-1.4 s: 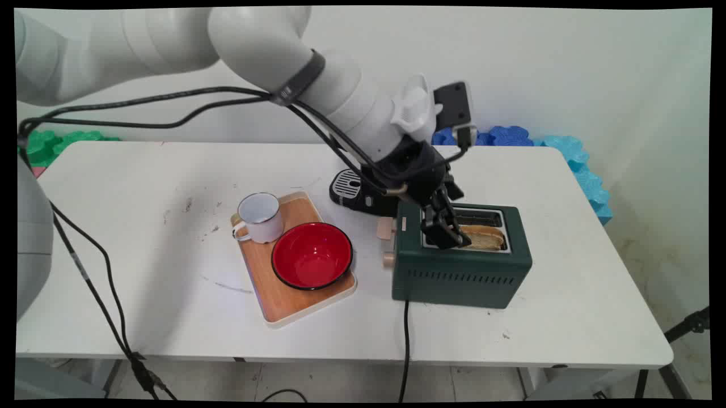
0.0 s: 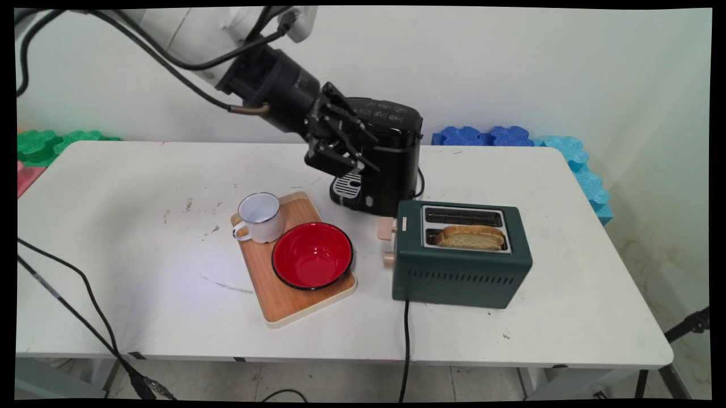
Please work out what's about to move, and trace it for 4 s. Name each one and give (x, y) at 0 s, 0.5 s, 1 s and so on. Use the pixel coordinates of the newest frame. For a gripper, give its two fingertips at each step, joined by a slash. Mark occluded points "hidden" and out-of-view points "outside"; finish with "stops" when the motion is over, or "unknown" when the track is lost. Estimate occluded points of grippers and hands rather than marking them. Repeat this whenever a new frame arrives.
beige toaster lever: (386, 228) (386, 228) (386, 228) (386, 228) (386, 228) (386, 229) (386, 233) (386, 239) (386, 243)
black robot gripper: (378, 142)/(378, 170) (375, 164)/(374, 183) (372, 187)/(370, 197) (372, 204)/(369, 208) (377, 214)/(373, 218) (384, 220)/(380, 225) (389, 226)/(386, 230) (390, 231)/(387, 236) (390, 235)/(387, 239)

